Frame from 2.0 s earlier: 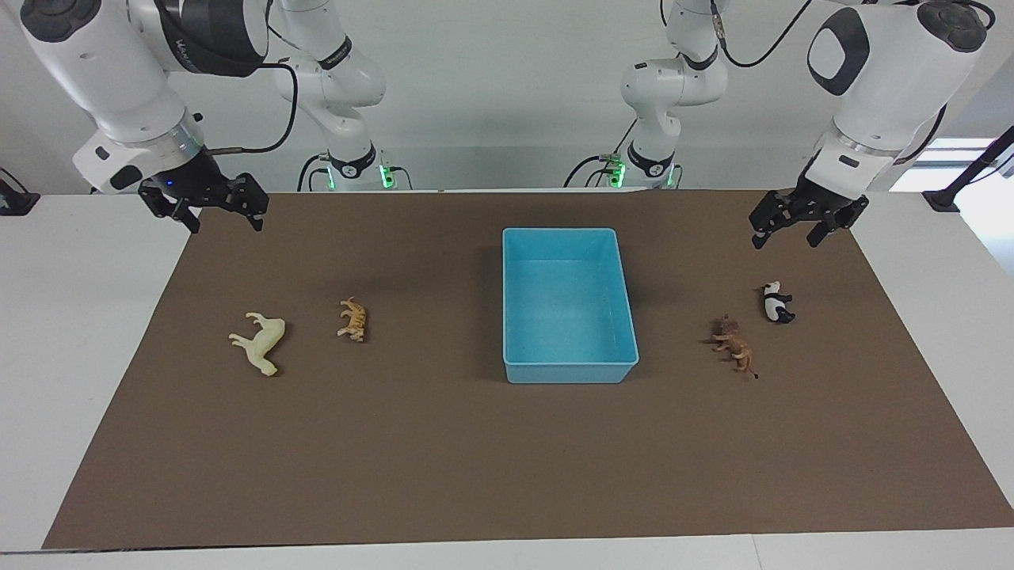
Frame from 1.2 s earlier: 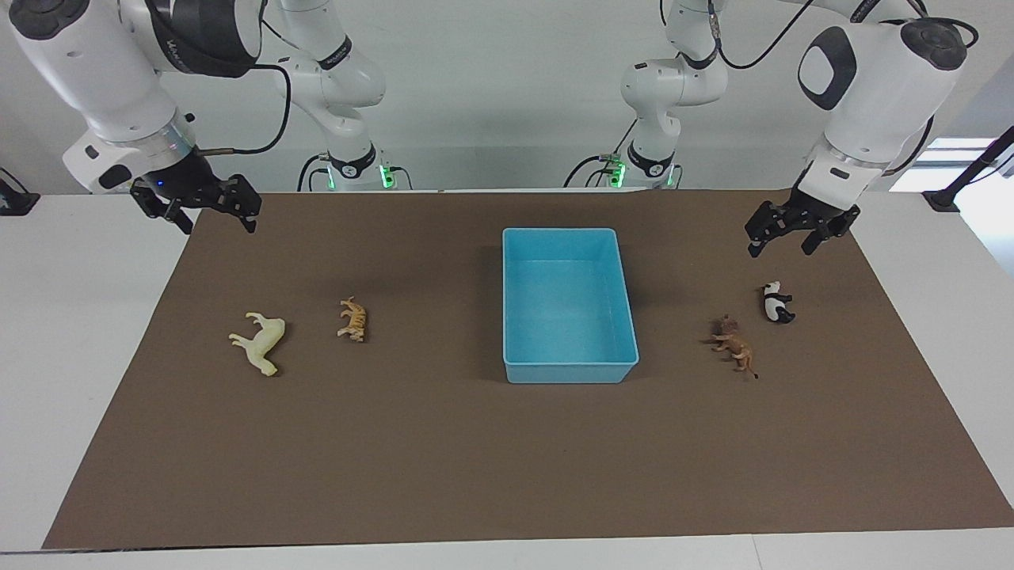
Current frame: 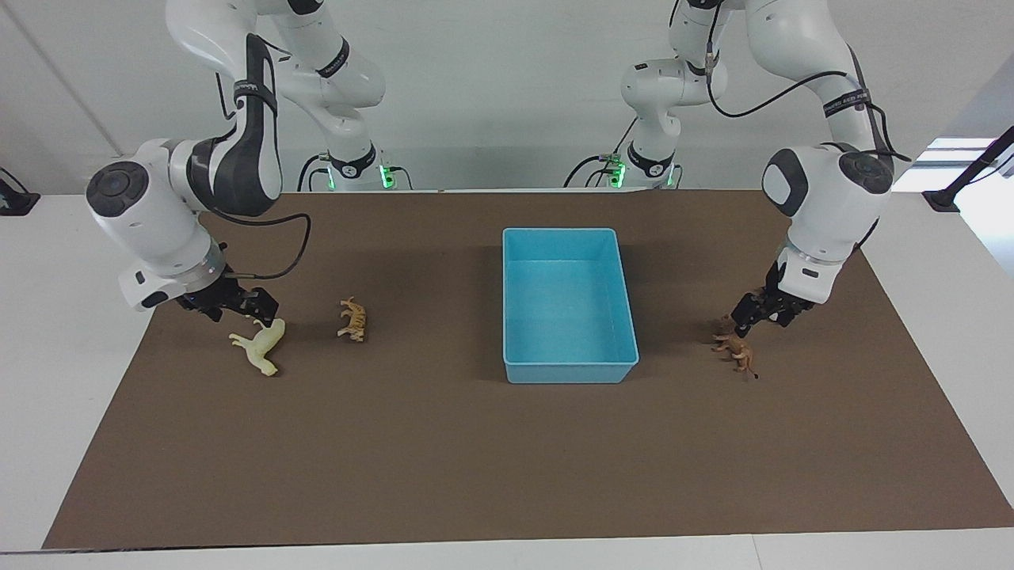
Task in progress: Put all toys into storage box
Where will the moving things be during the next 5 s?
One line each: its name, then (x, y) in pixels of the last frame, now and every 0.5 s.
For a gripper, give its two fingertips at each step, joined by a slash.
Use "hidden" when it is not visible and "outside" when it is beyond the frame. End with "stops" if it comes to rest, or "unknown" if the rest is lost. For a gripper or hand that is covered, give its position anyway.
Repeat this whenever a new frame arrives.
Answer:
cream toy horse: (261, 342) (261, 342) (261, 342) (261, 342) (261, 343) (253, 337) (280, 326) (317, 319) (387, 298) (497, 260) (550, 261)
brown toy lion: (734, 344) (734, 344) (734, 344) (734, 344) (734, 346) (737, 336) (659, 305) (597, 308) (579, 317) stops
robot's left gripper: (740, 341)/(777, 330) (717, 344)/(753, 333) (712, 353)/(747, 342) (712, 353)/(745, 343) (716, 353)/(739, 346) (722, 348)/(745, 339) (643, 311)/(667, 298) (575, 297)/(605, 282) (598, 305)/(636, 285) (709, 312)/(754, 307) (753, 309)/(798, 312)
robot's right gripper: (224, 320)/(271, 327) (243, 319)/(282, 333) (247, 322)/(284, 335) (249, 322)/(286, 336) (254, 325)/(288, 338) (259, 327)/(279, 333) (274, 309)/(296, 315) (330, 304)/(355, 306) (371, 293)/(395, 297) (514, 245)/(538, 248) (558, 260)/(582, 260)

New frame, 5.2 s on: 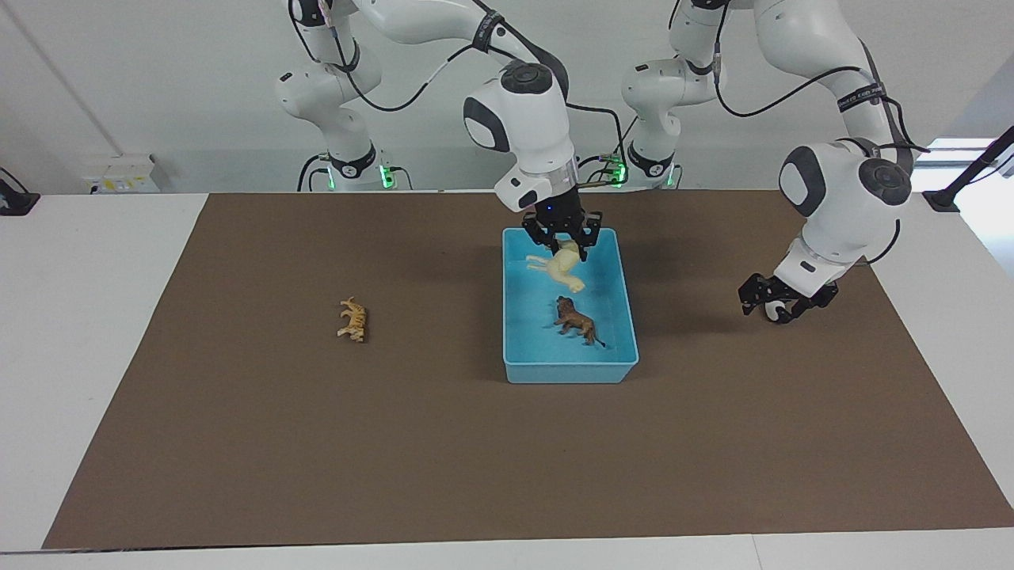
cream toy horse: (559, 266) (541, 305) (532, 314) stops
orange toy tiger: (355, 320) (355, 320) (355, 320) (355, 320) (355, 320) (355, 320) (355, 320) (354, 320) (357, 313) (410, 280) (530, 260)
brown toy lion: (577, 320) (594, 319) stops
black and white toy panda: (776, 302) (776, 302) (776, 302) (776, 302) (776, 302) (773, 302) (726, 293) (611, 287) (564, 314) stops
robot's left gripper: (759, 304)/(803, 307) (760, 298)/(801, 300) (763, 296)/(804, 299) (757, 296)/(797, 298) (757, 296)/(793, 299) (763, 300)/(786, 300) (715, 290)/(740, 286) (590, 275)/(614, 268) (557, 280)/(596, 269) (618, 280)/(657, 264) (703, 266)/(745, 254)
robot's right gripper: (560, 260)/(585, 261) (528, 253)/(575, 256) (414, 280)/(465, 279) (366, 298)/(412, 295) (349, 314)/(394, 310) (335, 320)/(378, 316) (330, 323)/(372, 320) (336, 325)/(372, 323) (347, 323)/(361, 322) (393, 281)/(410, 282) (544, 250)/(562, 249)

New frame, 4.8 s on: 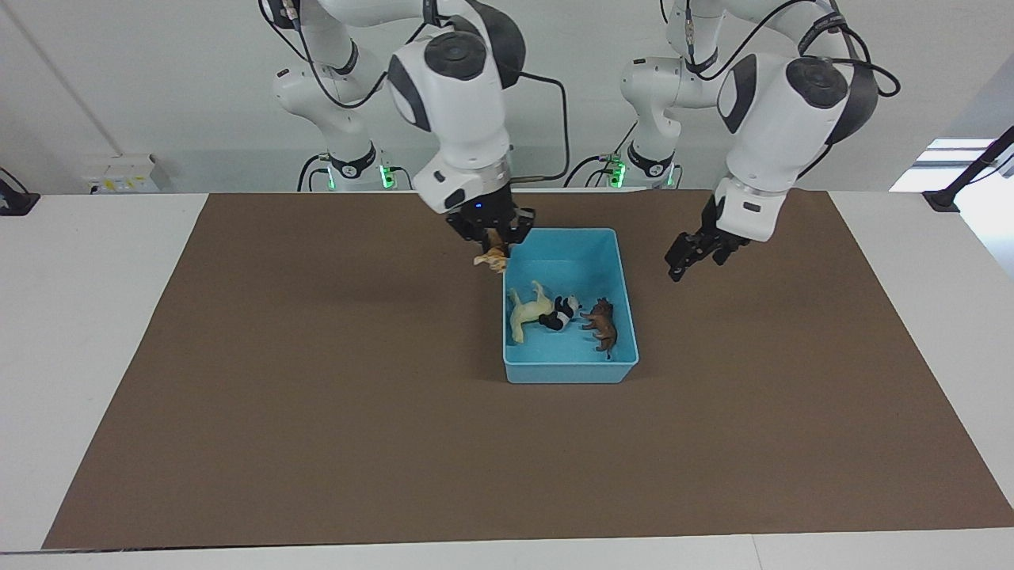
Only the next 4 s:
orange toy tiger: (494, 252) (563, 269) (567, 291) stops
black and white toy panda: (559, 314) (561, 314) (577, 325) stops
robot's left gripper: (679, 277)/(719, 261) (710, 255)/(754, 243) (715, 250)/(758, 237) (726, 249)/(769, 236) (744, 233)/(793, 227) (745, 233)/(795, 228) (748, 225)/(799, 223) stops
robot's right gripper: (490, 253)/(508, 254) (556, 273)/(575, 272) (527, 270)/(574, 269) (412, 273)/(464, 272) (278, 267)/(332, 264) (260, 247)/(313, 246) (232, 229)/(289, 230) (234, 235)/(290, 237) (229, 236)/(285, 238)

